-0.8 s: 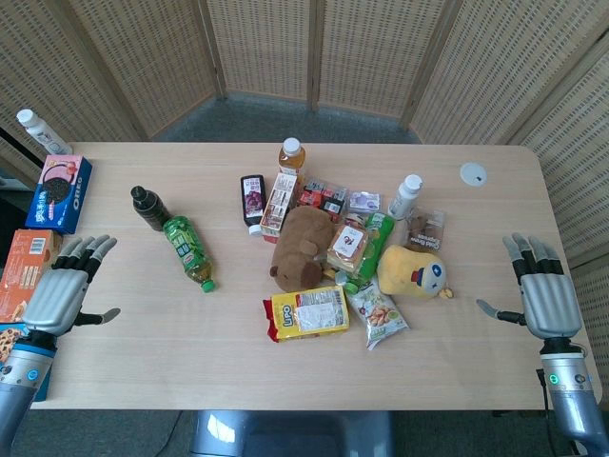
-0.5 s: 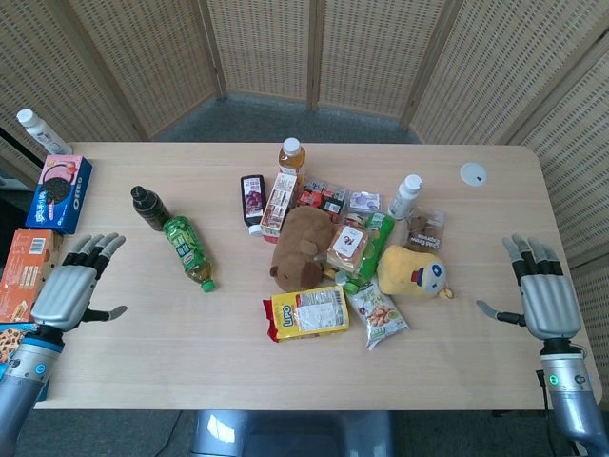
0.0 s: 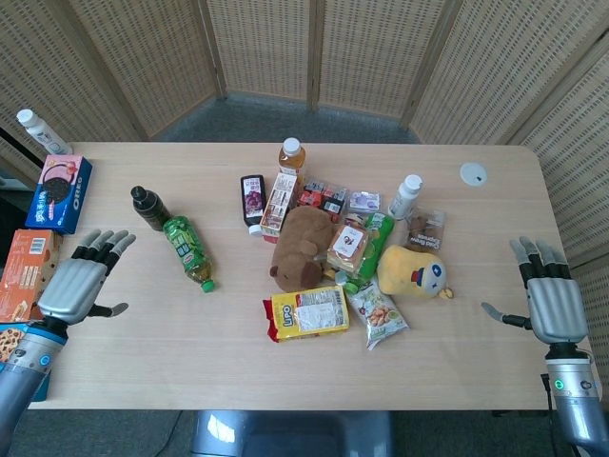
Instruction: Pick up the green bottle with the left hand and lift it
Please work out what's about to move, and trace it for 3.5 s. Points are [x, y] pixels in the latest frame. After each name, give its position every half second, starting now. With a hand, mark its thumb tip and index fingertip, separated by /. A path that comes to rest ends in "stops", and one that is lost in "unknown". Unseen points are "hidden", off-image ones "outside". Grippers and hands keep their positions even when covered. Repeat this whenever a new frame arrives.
green tea bottle: [189, 252] [189, 252] [189, 252] [198, 243] [193, 245] [190, 245] [195, 237] [187, 215]
left robot hand: [128, 305]/[135, 236] [142, 299]/[163, 239] [172, 281]/[196, 228] [197, 275]/[220, 228] [205, 272]/[223, 236] [208, 265]/[220, 235] [207, 255]/[224, 226] [207, 229]/[208, 202]
right robot hand: [482, 304]/[512, 241] [487, 306]/[519, 244] [504, 310]/[540, 248] [512, 313]/[551, 253] [516, 314]/[556, 254] [513, 313]/[553, 252] [509, 311]/[548, 251] [502, 310]/[540, 250]

